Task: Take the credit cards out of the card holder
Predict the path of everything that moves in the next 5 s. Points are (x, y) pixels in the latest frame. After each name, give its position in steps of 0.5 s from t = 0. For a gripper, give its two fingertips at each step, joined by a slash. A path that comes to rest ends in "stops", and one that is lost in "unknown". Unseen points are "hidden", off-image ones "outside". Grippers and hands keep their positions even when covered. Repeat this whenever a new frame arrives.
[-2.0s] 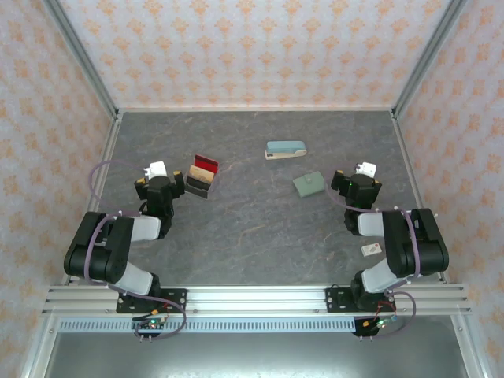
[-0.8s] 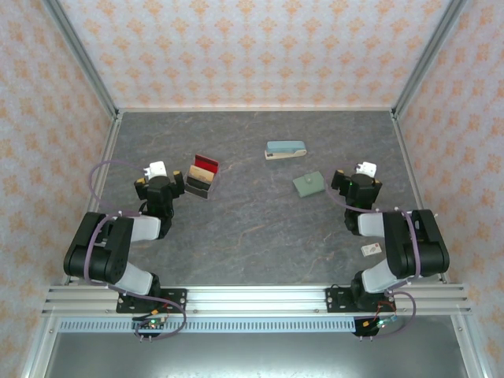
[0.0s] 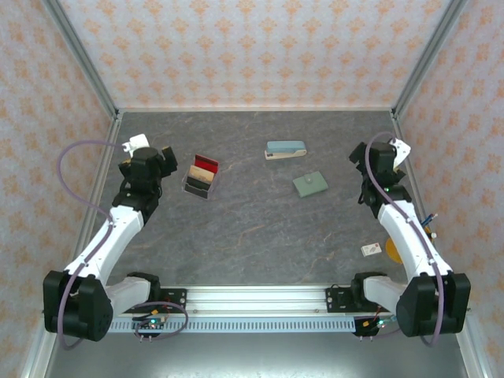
green card holder wallet: (310, 184) (310, 184) (310, 184) (310, 184) (310, 184) (310, 184) (299, 189) (271, 199) (262, 204) (255, 213) (252, 217)
clear stand with red, tan and black cards: (202, 176) (202, 176) (202, 176) (205, 176) (212, 175) (219, 174) (224, 173) stops
robot's left gripper: (133, 161)/(163, 151) (166, 180)/(192, 170) (186, 195)/(210, 186) (184, 177)/(209, 172) (185, 173)/(210, 168) (207, 167)/(230, 163) (197, 164)/(221, 157) (190, 185)/(213, 173) (202, 191)/(222, 177) (216, 211)/(232, 198) (231, 216)/(239, 207)
robot's right gripper: (366, 150)/(390, 168) (329, 168)/(351, 184) (314, 172)/(336, 186) (313, 174)/(336, 187) (313, 174)/(336, 187) (312, 176)/(333, 186) (295, 182)/(312, 189) (272, 182)/(289, 186) (262, 190)/(277, 192) (255, 211)/(267, 215) (259, 210)/(267, 212)

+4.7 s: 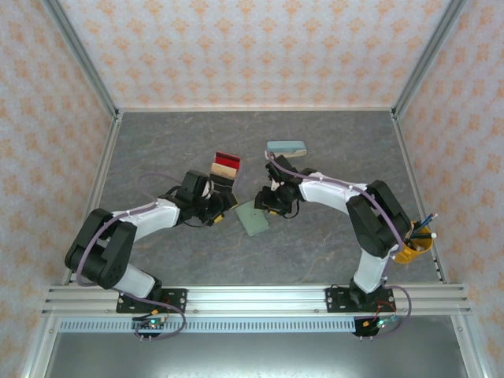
green card holder wallet: (252, 217) (252, 217) (252, 217) (252, 215) (252, 211) (252, 209) (251, 208) (250, 207) (250, 211) (250, 212) (259, 206)
robot's left gripper: (224, 215)/(236, 205) (234, 218)/(242, 210) (240, 213)/(247, 206) (243, 213)/(245, 210) (243, 207)/(245, 206) (245, 203)/(246, 202) (243, 203)/(244, 202) (241, 201)/(242, 201) (241, 206)/(242, 205) (241, 207)/(242, 206) (217, 203)/(238, 194)
robot's right gripper: (258, 208)/(268, 211) (259, 211)/(267, 213) (259, 213)/(266, 215) (258, 212)/(265, 214) (257, 200)/(267, 203) (252, 204)/(261, 206) (259, 204)/(259, 204) (266, 203)/(271, 204) (260, 209)/(265, 210) (259, 204)/(261, 204) (270, 193)/(270, 193)

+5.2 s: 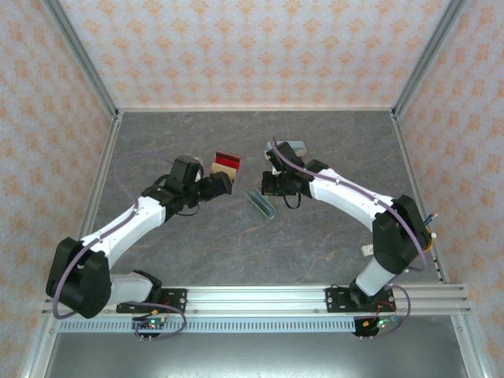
robot's left gripper: (205, 194)/(228, 184) (200, 196)/(222, 184) (226, 203)/(246, 193) (250, 198)/(264, 191) (267, 198)/(274, 194) (265, 202)/(273, 198) (267, 204)/(270, 203) (267, 204)/(268, 204) (245, 197)/(253, 194) (244, 202)/(254, 198) (246, 203)/(255, 200)
robot's right gripper: (267, 187)/(267, 187) (270, 186)/(270, 186) (293, 187)/(294, 187) (302, 195)/(302, 195) (288, 198)/(289, 198) (288, 198)/(294, 199) (283, 192)/(290, 194) (276, 202)/(276, 202) (276, 202)/(277, 202) stops

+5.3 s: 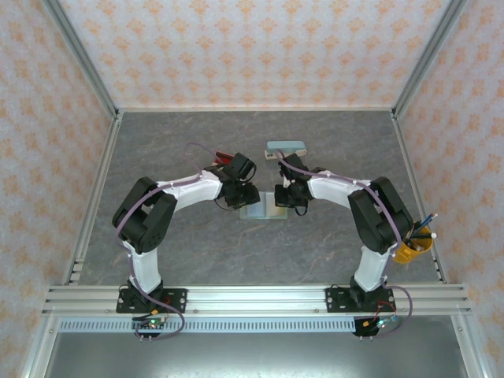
robot's left gripper: (247, 204)/(256, 201) (249, 205)/(258, 202) (245, 204)/(252, 202) (248, 203)/(254, 201) (246, 202)/(252, 200) (246, 203)/(251, 201) (253, 203)/(257, 202) (261, 204)/(266, 202) (262, 205)/(264, 204) (264, 205)/(264, 204) (254, 200)/(256, 200)

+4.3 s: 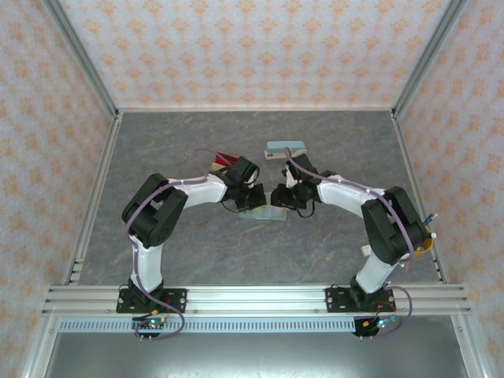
robot's left gripper: (263, 205)/(264, 205) (262, 204)/(263, 204) (252, 201)/(259, 198) (255, 203)/(263, 199) (269, 205)/(276, 201) (276, 205)/(283, 202) (278, 199)/(284, 196) (283, 205)/(290, 203) (282, 203)/(286, 201) (245, 195)/(251, 192) (231, 200)/(248, 193)
robot's right gripper: (273, 203)/(279, 204) (270, 207)/(276, 208) (270, 207)/(276, 208) (272, 201)/(279, 203) (285, 195)/(292, 196) (290, 195)/(297, 197) (294, 192)/(301, 194) (298, 191)/(304, 193) (297, 192)/(303, 194) (272, 194)/(281, 195) (264, 202)/(274, 203)

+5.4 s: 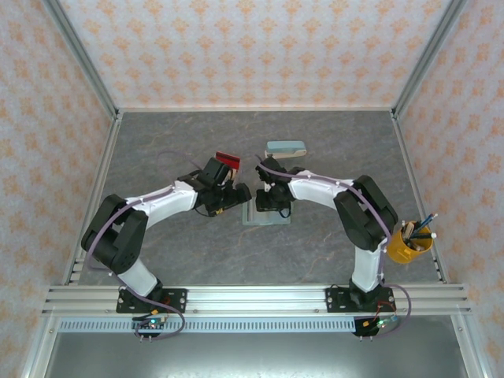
robot's left gripper: (224, 208)/(247, 199) (235, 210)/(248, 204) (249, 212)/(257, 209) (249, 213)/(257, 209) (253, 211)/(258, 209) (255, 210)/(256, 210) (257, 211)/(263, 208) (276, 205)/(284, 202) (265, 202)/(272, 200) (244, 199)/(249, 196) (249, 205)/(253, 204)
robot's right gripper: (261, 208)/(268, 208) (263, 209)/(267, 209) (263, 209)/(267, 209) (263, 209)/(267, 209) (263, 209)/(267, 209) (264, 208)/(269, 208) (270, 195)/(280, 196) (286, 185)/(298, 188) (284, 187)/(294, 190) (268, 201)/(273, 203) (265, 202)/(269, 203)

